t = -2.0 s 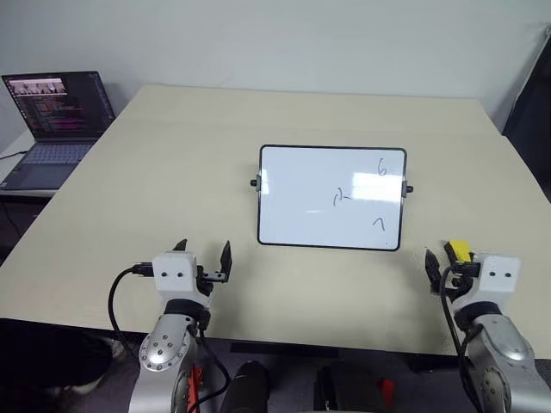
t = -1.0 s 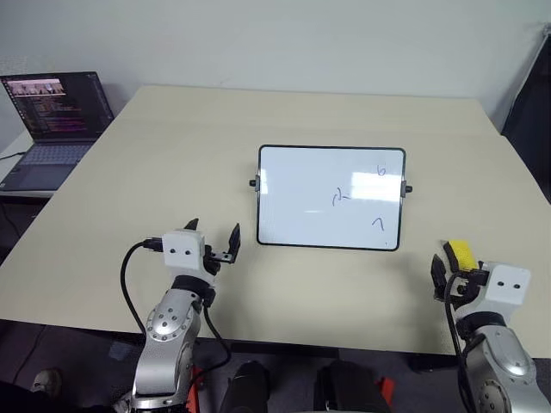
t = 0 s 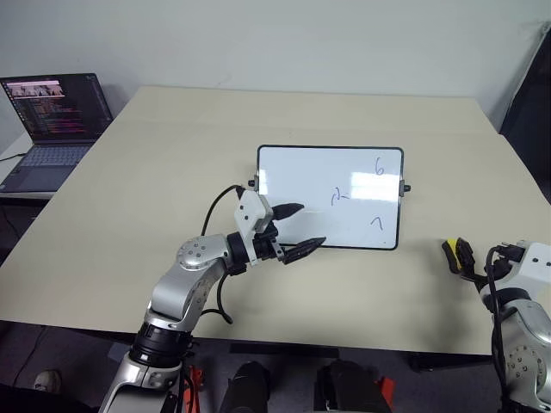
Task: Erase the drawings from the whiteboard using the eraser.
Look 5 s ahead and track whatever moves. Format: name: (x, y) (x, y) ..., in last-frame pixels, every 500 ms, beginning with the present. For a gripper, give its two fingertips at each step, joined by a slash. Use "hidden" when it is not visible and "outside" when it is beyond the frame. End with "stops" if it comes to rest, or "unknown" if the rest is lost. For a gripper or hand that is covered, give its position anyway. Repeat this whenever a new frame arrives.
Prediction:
yellow and black eraser: (459, 256) (459, 256) (459, 256) (459, 256) (459, 256) (461, 253) (440, 230) (407, 220) (376, 212) (379, 213) (383, 214)
left gripper: (304, 206)/(326, 238) (316, 231)/(330, 267) (318, 236)/(331, 273) (317, 235)/(331, 273) (315, 235)/(329, 273) (315, 234)/(329, 271) (307, 209)/(325, 245) (313, 209)/(329, 244) (312, 206)/(328, 242) stops
right gripper: (459, 237)/(508, 245) (447, 235)/(494, 238) (437, 238)/(483, 239) (434, 244)/(478, 244) (436, 243)/(476, 243) (443, 240)/(467, 240) (422, 219)/(448, 220) (388, 208)/(414, 207) (359, 205)/(381, 200) (362, 207)/(385, 201) (366, 209)/(388, 203)

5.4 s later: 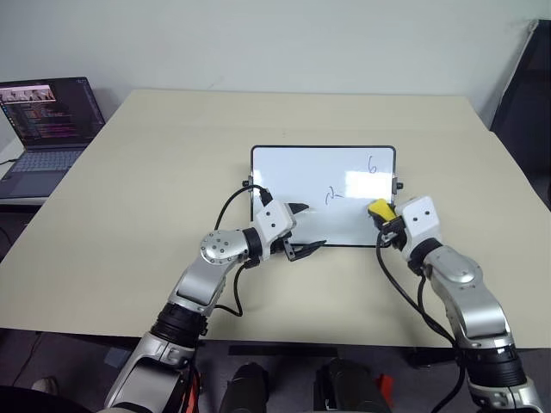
yellow and black eraser: (385, 215) (387, 233) (386, 218) (380, 195) (375, 171) (377, 171) (378, 172) (366, 157) (367, 155) (383, 162) (368, 164)
black-framed whiteboard: (324, 195) (324, 195) (324, 195) (324, 195) (324, 195) (324, 195) (320, 189) (319, 187) (321, 188) (322, 193) (311, 190)
left gripper: (309, 206)/(326, 241) (305, 204)/(323, 238) (304, 201)/(323, 233) (304, 193)/(325, 225) (306, 184)/(328, 217) (307, 184)/(329, 216) (307, 188)/(329, 221) stops
right gripper: (368, 211)/(391, 205) (371, 229)/(392, 222) (369, 214)/(391, 208) (364, 191)/(387, 185) (360, 168)/(382, 161) (362, 167)/(384, 161) (364, 169)/(386, 163) (353, 154)/(374, 148) (353, 153)/(375, 146) (370, 160)/(391, 154) (355, 161)/(376, 155)

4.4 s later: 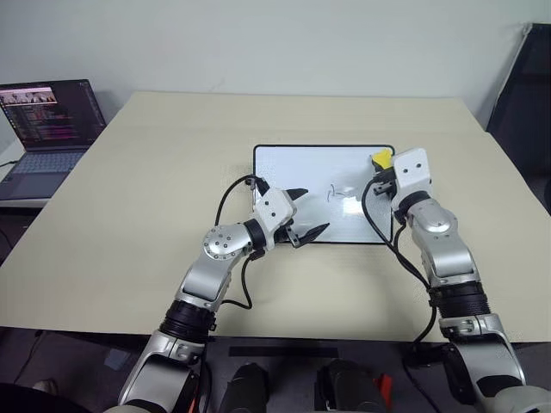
yellow and black eraser: (385, 163) (368, 160) (368, 189) (368, 168) (367, 150) (367, 147) (369, 169) (371, 169) (374, 162) (375, 157) (371, 170)
black-framed whiteboard: (324, 194) (311, 189) (313, 194) (314, 188) (316, 183) (317, 186) (319, 192) stops
right gripper: (372, 160)/(393, 155) (355, 157)/(376, 151) (355, 187)/(376, 181) (355, 165)/(377, 160) (353, 147)/(375, 141) (353, 144)/(375, 137) (354, 166)/(377, 160) (357, 166)/(379, 161) (359, 159)/(381, 154) (361, 154)/(383, 148) (356, 168)/(378, 161)

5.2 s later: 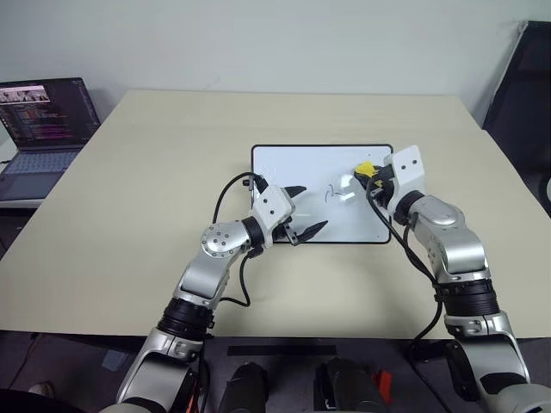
yellow and black eraser: (369, 176) (372, 151) (377, 145) (373, 164) (368, 181) (370, 190) (326, 177) (348, 202) (342, 198) (329, 199) (368, 210)
black-framed whiteboard: (321, 194) (323, 183) (325, 181) (318, 192) (320, 192) (320, 192) (322, 192) (327, 193) (320, 194) (326, 193) (331, 194)
left gripper: (307, 188)/(328, 221) (307, 188)/(329, 221) (306, 189)/(327, 222) (307, 190)/(328, 223) (303, 196)/(325, 228) (280, 219)/(304, 249) (274, 206)/(299, 236) (274, 206)/(300, 234) stops
right gripper: (354, 173)/(376, 166) (358, 150)/(380, 143) (363, 144)/(385, 137) (359, 162)/(381, 156) (351, 177)/(375, 171) (351, 184)/(375, 178) (309, 176)/(331, 167) (335, 202)/(355, 192) (328, 197)/(349, 188) (315, 199)/(334, 187) (355, 210)/(374, 200)

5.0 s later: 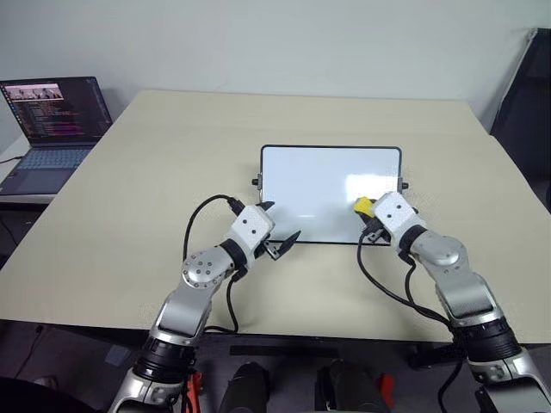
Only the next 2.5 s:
yellow and black eraser: (368, 210) (410, 228) (452, 247) (468, 256) (469, 256) (475, 258)
left gripper: (275, 202)/(300, 231) (300, 217)/(318, 250) (326, 231)/(336, 269) (335, 239)/(340, 279) (333, 237)/(339, 276) (275, 222)/(302, 250)
right gripper: (355, 210)/(374, 200) (395, 225)/(416, 218) (436, 240)/(458, 235) (452, 249)/(475, 244) (448, 246)/(485, 244) (459, 240)/(503, 244)

